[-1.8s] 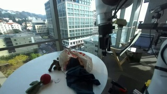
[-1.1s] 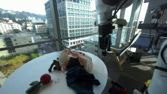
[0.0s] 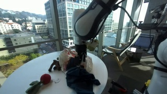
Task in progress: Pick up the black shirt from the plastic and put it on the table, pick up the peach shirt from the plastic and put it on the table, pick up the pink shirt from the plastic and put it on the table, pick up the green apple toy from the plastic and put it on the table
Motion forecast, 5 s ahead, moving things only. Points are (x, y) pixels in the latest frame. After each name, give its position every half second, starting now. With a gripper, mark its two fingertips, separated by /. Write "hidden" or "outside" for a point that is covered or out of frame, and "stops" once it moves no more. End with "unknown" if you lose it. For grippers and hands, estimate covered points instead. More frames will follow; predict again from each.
black shirt: (81, 78) (81, 78) (81, 78) (80, 77) (66, 72) (50, 69) (48, 73) (49, 77) (49, 81) (51, 80) (51, 80)
gripper: (84, 62)/(80, 68) (81, 66)/(76, 73) (81, 70)/(78, 75) (76, 69)/(76, 70) (64, 56)/(64, 57) (49, 47)/(48, 47) (46, 52)/(45, 53) (48, 70)/(48, 70) (52, 69)/(49, 75) (68, 56)/(62, 63) (77, 55)/(70, 61)

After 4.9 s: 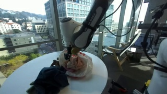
peach shirt: (75, 63) (75, 63) (75, 63) (75, 63) (75, 63) (76, 63) (77, 63) (76, 61) (72, 52) (49, 41) (28, 54)
pink shirt: (73, 68) (73, 68) (73, 68) (73, 68) (73, 68) (73, 68) (74, 67) (75, 66) stops
gripper: (76, 55)/(70, 61) (79, 59)/(73, 65) (79, 58)/(73, 64) (79, 59)/(73, 65) (78, 59)/(72, 64) (78, 63)/(72, 67) (78, 65)/(76, 66) (79, 60)/(78, 60) (75, 45)/(74, 45) (55, 25)/(54, 26) (26, 38)/(25, 39)

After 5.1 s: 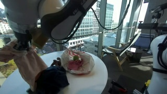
peach shirt: (25, 63) (32, 77) (25, 82) stops
pink shirt: (75, 65) (75, 65) (75, 65) (75, 65) (75, 65) (75, 65) (76, 65) (76, 64) (77, 64) (77, 64) (73, 58)
gripper: (28, 49)/(27, 50) (40, 61)/(37, 64) (62, 47)/(56, 53) (77, 56)/(70, 60) (78, 59)/(71, 62) (79, 59)/(72, 64) (79, 59)/(72, 63) (80, 60)/(74, 64) (79, 62)/(75, 64) (79, 61)/(78, 62) (76, 53)/(75, 53)

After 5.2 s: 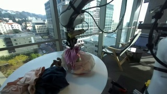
pink shirt: (72, 56) (60, 54) (48, 58) (51, 62) (53, 66) stops
gripper: (73, 49)/(72, 49) (61, 41)/(60, 42) (47, 47)/(46, 49) (56, 48)/(50, 52) (70, 57)/(63, 61) (77, 60)/(70, 63) (79, 59)/(72, 61) (81, 58)/(74, 60) (81, 58)/(75, 59) stops

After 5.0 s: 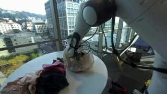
green apple toy: (78, 57) (79, 57) (79, 57) (78, 56) (78, 56) (78, 56) (78, 56) (78, 56) (78, 56) (77, 54) (77, 51)
gripper: (82, 58)/(75, 59) (82, 57)/(76, 58) (82, 57)/(76, 58) (81, 58)/(77, 58) (80, 59)/(78, 59) (82, 57)/(77, 58) (82, 56)/(76, 57) (81, 56)/(76, 56) (81, 56)/(77, 56) (80, 55)/(75, 56) (80, 51)/(74, 53)

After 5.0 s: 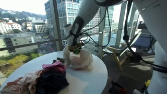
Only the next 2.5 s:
green apple toy: (77, 51) (74, 49) (62, 63) (61, 69) (63, 71) (65, 71)
gripper: (80, 51)/(74, 53) (77, 48)/(71, 50) (67, 61)/(60, 63) (65, 67)/(58, 72) (71, 64)/(64, 69) (79, 62)/(72, 67)

